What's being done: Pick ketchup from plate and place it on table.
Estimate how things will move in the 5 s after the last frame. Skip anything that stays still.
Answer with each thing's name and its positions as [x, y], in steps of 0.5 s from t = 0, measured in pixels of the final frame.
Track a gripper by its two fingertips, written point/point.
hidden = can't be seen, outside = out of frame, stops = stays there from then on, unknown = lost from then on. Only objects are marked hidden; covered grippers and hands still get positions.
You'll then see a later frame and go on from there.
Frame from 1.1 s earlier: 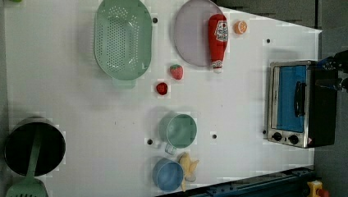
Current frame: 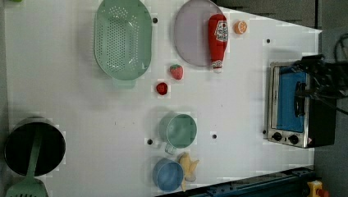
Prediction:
red plush ketchup bottle: [218, 40] [218, 40] [218, 40] [218, 40] [217, 38] [216, 37] [217, 39] [237, 47] [280, 63] [275, 86] [239, 104]
black two-finger gripper: [279, 69]/[295, 94] [252, 65]/[268, 82] [232, 58]/[249, 69] [219, 52]/[235, 58] [215, 45]/[227, 50] [211, 39]/[219, 42] [210, 37]/[215, 39] [232, 43]/[236, 46] [273, 57]/[277, 60] [267, 81]/[271, 84] [234, 100]/[239, 103]

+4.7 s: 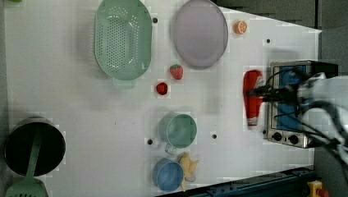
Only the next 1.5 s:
red plush ketchup bottle: [253, 97] [229, 110] [226, 108] [223, 107]
black two-finger gripper: [246, 93]/[251, 96] [226, 105]/[232, 108] [234, 95]/[246, 102] [239, 88]/[256, 97]

